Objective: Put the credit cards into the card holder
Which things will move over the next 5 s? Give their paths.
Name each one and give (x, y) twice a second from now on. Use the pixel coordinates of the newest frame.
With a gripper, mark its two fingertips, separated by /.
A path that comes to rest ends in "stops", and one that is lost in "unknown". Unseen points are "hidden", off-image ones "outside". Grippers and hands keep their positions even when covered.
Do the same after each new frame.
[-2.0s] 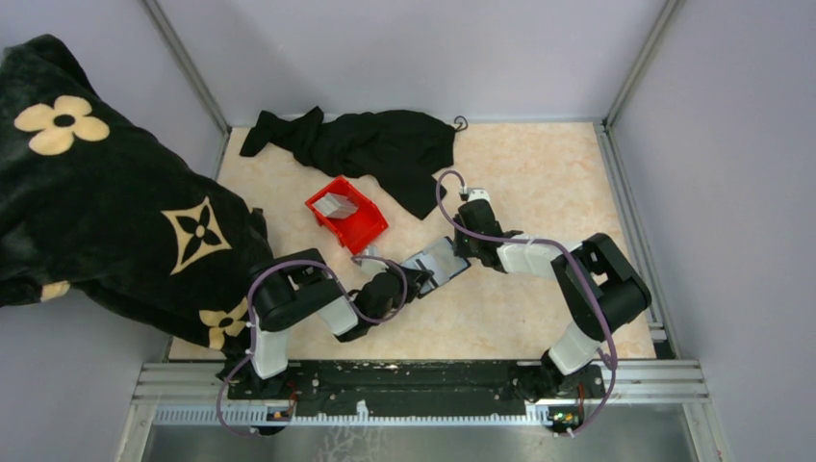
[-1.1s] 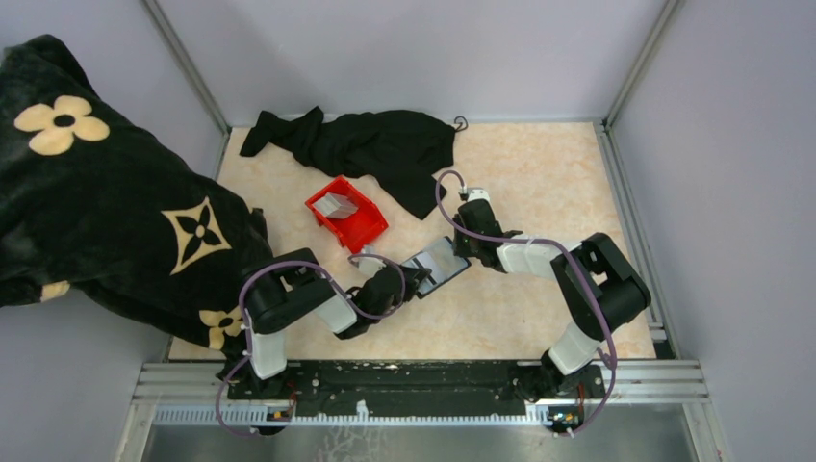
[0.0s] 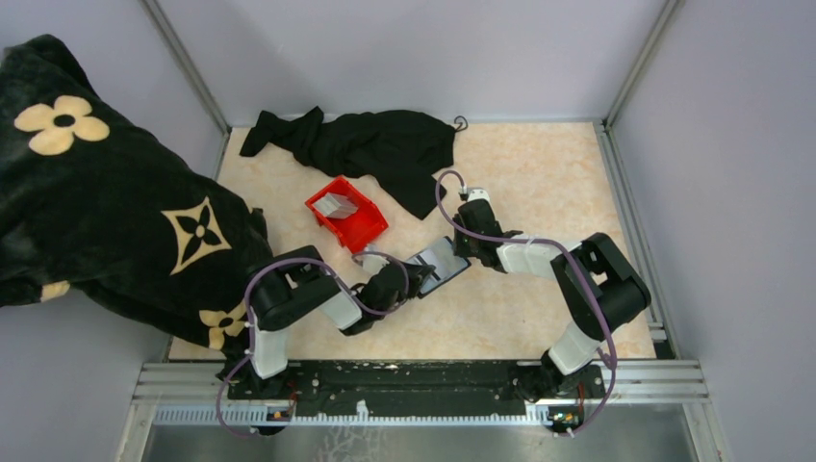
robot's left gripper: (432, 266)/(432, 266) (436, 264)/(437, 263) (442, 265)/(446, 259) (441, 268)/(447, 261) (439, 271)/(448, 263) (438, 272)/(449, 264) (436, 275)/(448, 267) (434, 274)/(441, 271) (439, 270)/(444, 268) (441, 267)/(447, 265) (435, 264)/(441, 261)

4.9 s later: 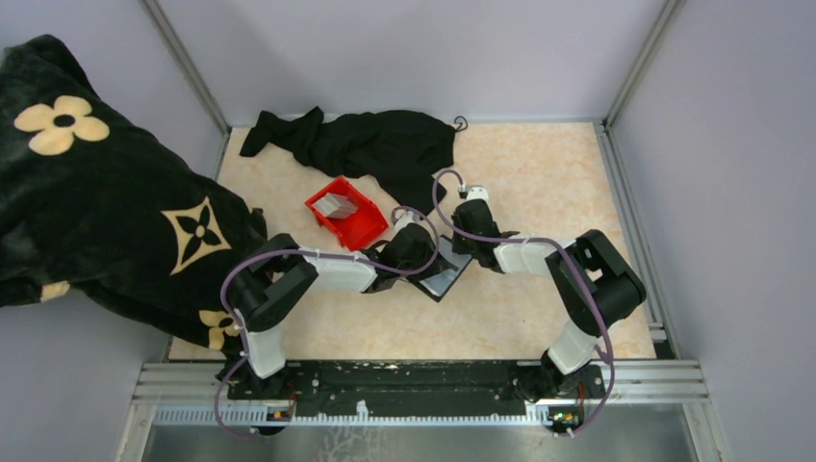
black card holder: (441, 268) (426, 253) (427, 253) (428, 253) (427, 252) (426, 251) (424, 250) (432, 250) stops
grey credit card with black stripe: (441, 264) (434, 252) (434, 251) (436, 251) (435, 250) stops
robot's left gripper: (440, 266)/(447, 263) (421, 254)/(427, 250) stops
robot's right gripper: (452, 241)/(456, 241) (448, 249)/(455, 249) (449, 271)/(460, 271) (446, 268)/(457, 271) (450, 256)/(460, 261) (446, 249)/(455, 253) (437, 247)/(445, 251) (436, 265)/(445, 269) (436, 271)/(444, 275) (447, 269)/(455, 274) (456, 274)/(464, 280)

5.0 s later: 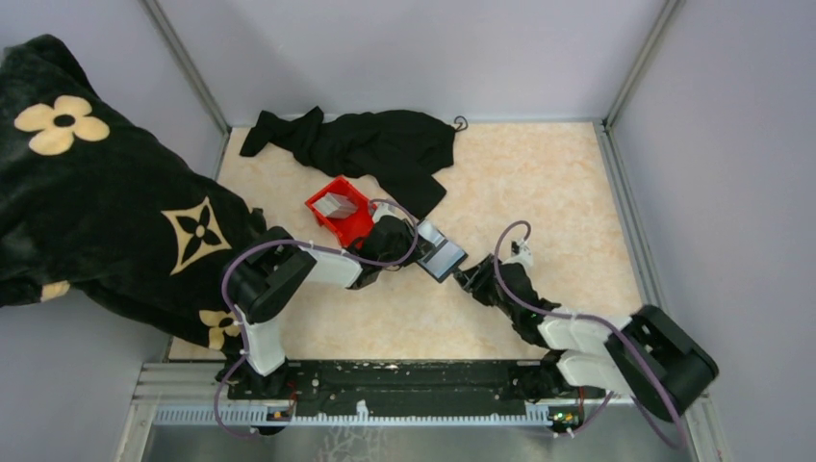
black card holder: (436, 251) (439, 251) (439, 251) (439, 251) (441, 254) (444, 259) (447, 263) (450, 267) (451, 267) (450, 268) (444, 274)
grey credit card with black stripe: (435, 244) (436, 244) (436, 244) (436, 243) (439, 247) (446, 253) (453, 260) (459, 265) (460, 265) (459, 267) (453, 273)
robot's left gripper: (427, 253)/(433, 249) (429, 253)/(436, 249) (429, 253)/(436, 249) (431, 255)/(438, 251) (435, 258)/(442, 254) (438, 262)/(445, 258) (446, 272)/(453, 268) (445, 273)/(454, 268) (411, 280)/(425, 274) (404, 281)/(419, 271) (404, 279)/(417, 268)
robot's right gripper: (456, 274)/(465, 280) (465, 281)/(474, 288) (454, 269)/(462, 276) (447, 263)/(455, 270) (448, 271)/(456, 278) (453, 274)/(460, 282) (461, 259)/(468, 267) (465, 264)/(467, 265) (469, 262)/(471, 262) (464, 265)/(465, 266) (459, 271)/(460, 272)

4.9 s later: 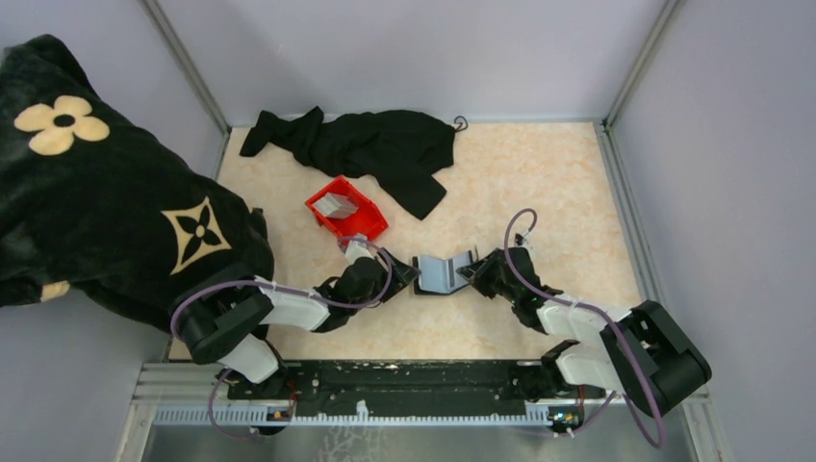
robot's left gripper: (404, 280)/(418, 269) (407, 273)/(419, 263) (419, 265)/(431, 256) (433, 261)/(445, 254) (443, 267)/(456, 260) (453, 269)/(467, 262) stops
robot's right gripper: (460, 270)/(461, 271) (455, 272)/(457, 274) (453, 273)/(455, 274) (452, 273)/(453, 274) (451, 274)/(453, 274) (452, 275)/(455, 277) (458, 272)/(464, 276) (472, 281)/(479, 285) (481, 283)/(490, 287) (477, 265)/(485, 267) (482, 266)/(487, 267)

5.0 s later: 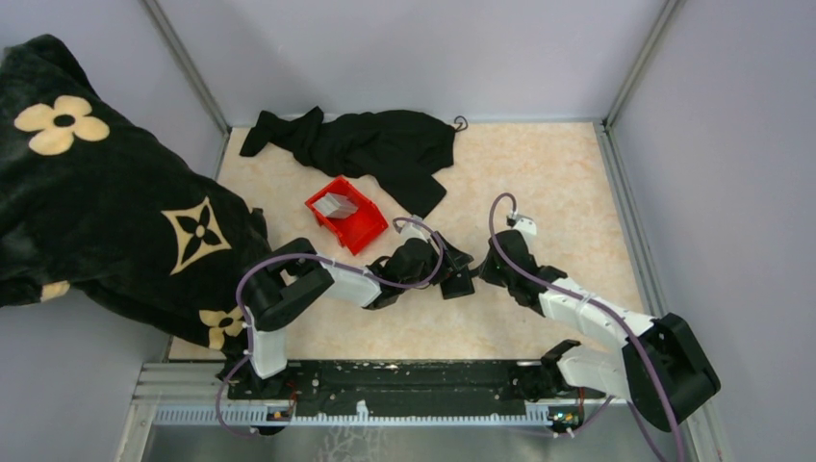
robot's left gripper: (456, 267)/(470, 258) (456, 267)/(470, 258) (456, 267)/(470, 258) (456, 267)/(470, 258) (454, 267)/(469, 258) (439, 266)/(456, 256) (427, 270)/(443, 262) (434, 282)/(443, 281) (447, 281)/(452, 282) (446, 290)/(446, 290) (446, 290)/(446, 290)
robot's right gripper: (482, 266)/(487, 267) (483, 264)/(487, 265) (483, 260)/(486, 261) (482, 260)/(483, 260) (479, 261)/(479, 261) (477, 261)/(477, 261) (475, 260)/(475, 260) (475, 260)/(475, 260) (475, 260)/(475, 260) (471, 261)/(471, 261) (459, 267)/(459, 267)

